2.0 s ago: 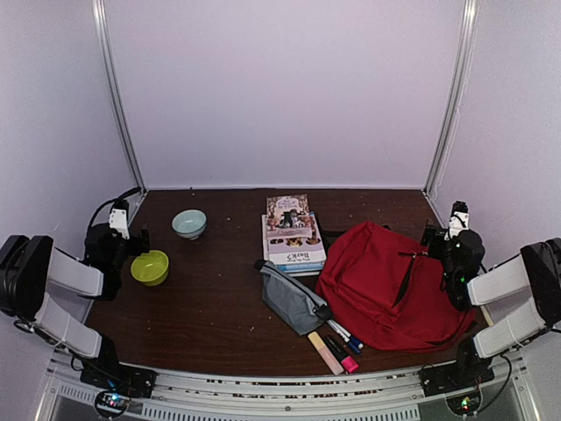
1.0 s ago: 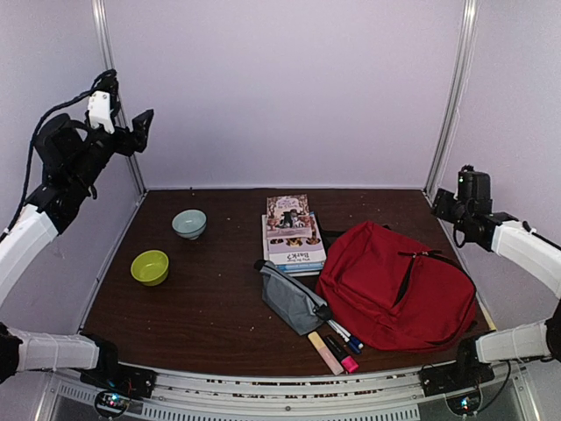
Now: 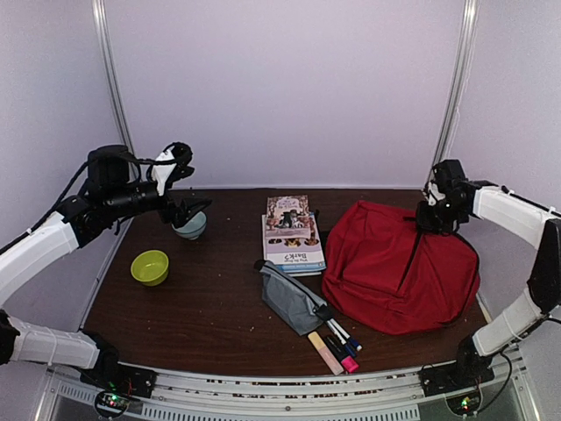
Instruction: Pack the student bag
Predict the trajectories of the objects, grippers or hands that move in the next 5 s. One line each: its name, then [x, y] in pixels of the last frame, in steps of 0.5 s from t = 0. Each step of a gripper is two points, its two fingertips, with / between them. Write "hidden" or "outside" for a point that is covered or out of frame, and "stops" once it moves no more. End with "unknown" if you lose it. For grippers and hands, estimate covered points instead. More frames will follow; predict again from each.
red backpack: [400, 268] [414, 192] [353, 171] [299, 222] [286, 234] [269, 244] [266, 244] [266, 242] [267, 238] [282, 217] [334, 192]
robot's left gripper: [194, 172]/[211, 202] [198, 172]/[214, 202] [225, 136]/[238, 172] [233, 120]/[245, 150] [249, 161]/[258, 176] [253, 175]/[253, 176] [253, 164]/[253, 165] [256, 165]/[256, 166] [257, 166]/[257, 167] [246, 166]/[246, 167] [245, 148]/[245, 188]
robot's right gripper: [418, 226]/[419, 226] [429, 150]/[431, 150] [378, 108]/[380, 107] [305, 148]/[305, 146] [287, 154]/[287, 152] [300, 167]/[319, 122] [274, 98]/[283, 85] [239, 131]/[247, 126] [268, 119]/[268, 119] [338, 85]/[338, 85] [349, 47]/[349, 47]

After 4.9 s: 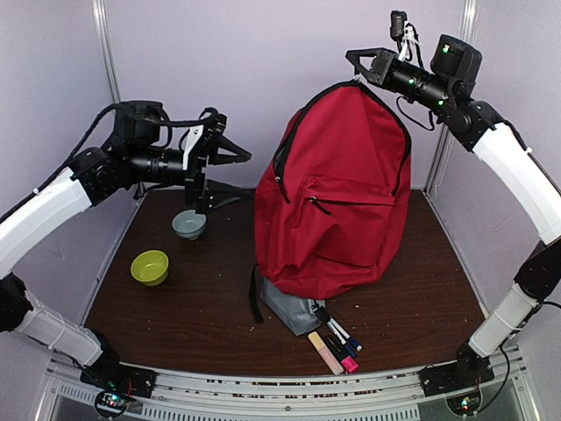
red backpack: [333, 193] [343, 187] [338, 195] [330, 205] [328, 205] [358, 184] [388, 184] [387, 196] [363, 219] [350, 214] [349, 213]
grey pencil case: [290, 300] [289, 300] [285, 302] [280, 305] stops
robot's left gripper: [250, 158]/[249, 196] [267, 74]/[281, 92] [290, 112]/[308, 129] [300, 130]/[315, 150] [293, 139]/[293, 140] [287, 142]/[287, 143] [285, 132]/[291, 160] [312, 130]/[330, 160] [321, 156]/[334, 187] [329, 173]/[329, 174] [312, 160]/[312, 161]
robot's right gripper: [349, 53]/[349, 53] [336, 52]/[336, 52] [323, 86]/[323, 86] [320, 90]/[320, 90] [374, 107]/[374, 107] [419, 110]/[419, 110] [391, 63]/[391, 63] [362, 99]/[362, 99] [350, 110]/[350, 110] [358, 103]/[358, 103] [387, 114]/[387, 114]

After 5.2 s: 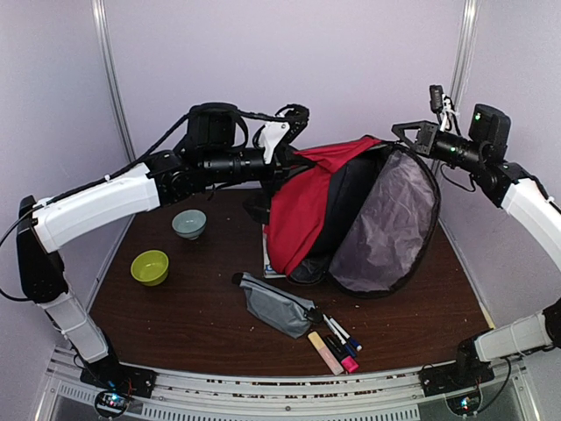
red backpack: [351, 216] [343, 209] [331, 201] [319, 193] [301, 207] [279, 224] [264, 246] [260, 257] [265, 254] [270, 228] [264, 217]
robot's left gripper: [311, 160]/[312, 162] [300, 138]/[301, 139] [284, 125]/[285, 125] [282, 123]/[283, 124] [249, 127]/[249, 128] [201, 185]/[217, 203] [195, 144]/[211, 183] [267, 165]/[268, 200] [270, 179]/[270, 181] [261, 163]/[261, 164] [200, 135]/[201, 136]
robot's right gripper: [396, 128]/[396, 128] [393, 121]/[400, 126] [380, 192]/[389, 192] [344, 254]/[361, 243] [376, 146]/[376, 146] [314, 124]/[314, 124] [269, 170]/[269, 170] [278, 174]/[278, 174] [318, 200]/[332, 162] [332, 227]/[333, 224] [313, 116]/[313, 116]

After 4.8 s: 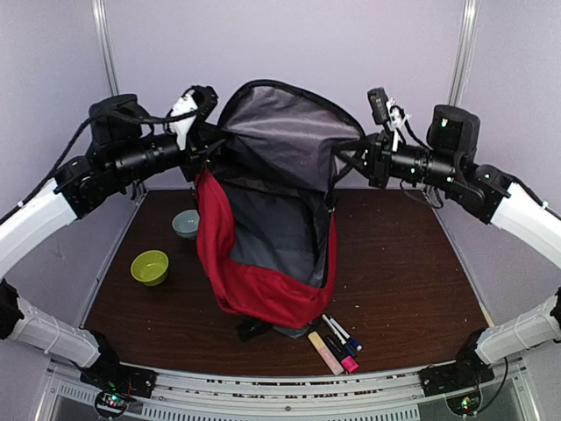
red backpack: [273, 203] [253, 234] [260, 281] [252, 282] [237, 275] [215, 269] [215, 269] [216, 271] [218, 273] [226, 278] [226, 279]
robot's left gripper: [231, 132]/[232, 133] [197, 188]/[197, 189] [208, 195]/[232, 233] [210, 198]/[211, 198] [165, 182]/[166, 182] [139, 175]/[140, 176] [138, 175]/[139, 176] [140, 176]/[141, 177] [140, 179]/[141, 179] [156, 184]/[157, 184] [159, 194]/[160, 194]
robot's right gripper: [334, 149]/[334, 149] [274, 144]/[274, 144] [255, 180]/[255, 180] [259, 186]/[265, 180] [329, 216]/[336, 218] [309, 237]/[314, 239] [310, 244]/[317, 247] [305, 244]/[311, 248] [301, 241]/[309, 247] [302, 237]/[310, 244] [306, 212]/[313, 217]

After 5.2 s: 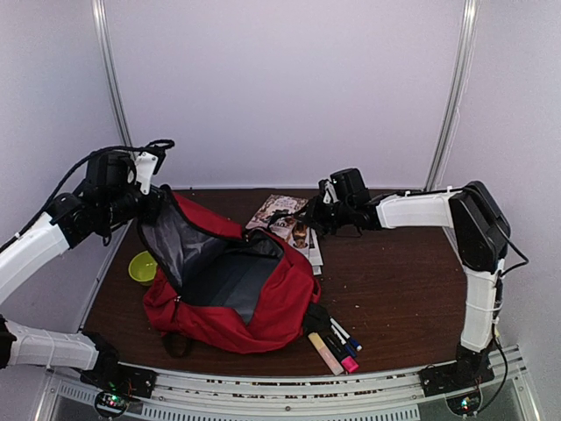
red backpack: [226, 279] [231, 299] [232, 303] [232, 303] [232, 303] [232, 303] [232, 303] [232, 303] [232, 303] [232, 302] [232, 298]
pink paperback book: [277, 216] [277, 216] [276, 216] [280, 214] [285, 211] [290, 208] [315, 202] [401, 175] [397, 159] [352, 243] [302, 298]
robot's left gripper: [161, 193]/[162, 193] [217, 197]/[225, 226] [224, 146]/[232, 153] [235, 216]/[245, 224] [257, 215]/[264, 225] [268, 216]/[273, 229] [257, 194]/[265, 207] [270, 188]/[282, 220] [273, 237]/[297, 279] [253, 247]/[253, 248] [249, 216]/[250, 217]
robot's right gripper: [295, 216]/[302, 221] [291, 220]/[298, 225] [289, 221]/[297, 227] [288, 226]/[297, 232] [295, 213]/[303, 221] [299, 210]/[300, 211] [329, 204]/[330, 204] [418, 185]/[419, 186] [411, 164]/[412, 165] [386, 249]/[386, 248] [342, 302]/[342, 301]

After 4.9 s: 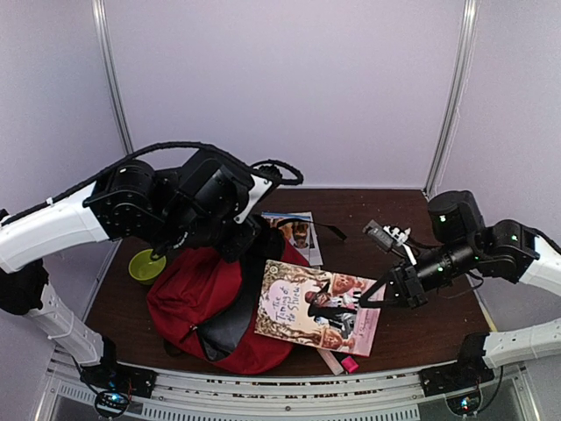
red backpack: [230, 298] [239, 298] [237, 291] [230, 284] [228, 283] [229, 284] [229, 285] [230, 287] [231, 291] stops
pink paperback book: [319, 308] [254, 270] [213, 292] [197, 301] stops
white and blue dog book: [283, 240] [283, 240] [283, 240] [283, 240] [282, 240] [278, 241] [277, 243] [286, 244] [296, 245] [294, 245] [289, 245]
robot's left gripper: [251, 223]/[252, 224] [249, 208]/[250, 209] [188, 201]/[189, 202] [149, 196]/[150, 197] [155, 193]/[156, 193] [157, 193]/[159, 193] [154, 197]/[155, 198] [152, 198]/[153, 199] [165, 204]/[166, 205] [167, 203]/[168, 204] [171, 203]/[172, 204]
robot's right gripper: [360, 303]/[360, 302] [279, 266]/[281, 267] [278, 237]/[292, 237] [319, 237]/[330, 242] [300, 252]/[308, 258] [294, 253]/[303, 260] [290, 259]/[291, 260] [334, 253]/[334, 253] [330, 255]/[344, 271] [314, 252]/[320, 261] [310, 251]/[317, 260]

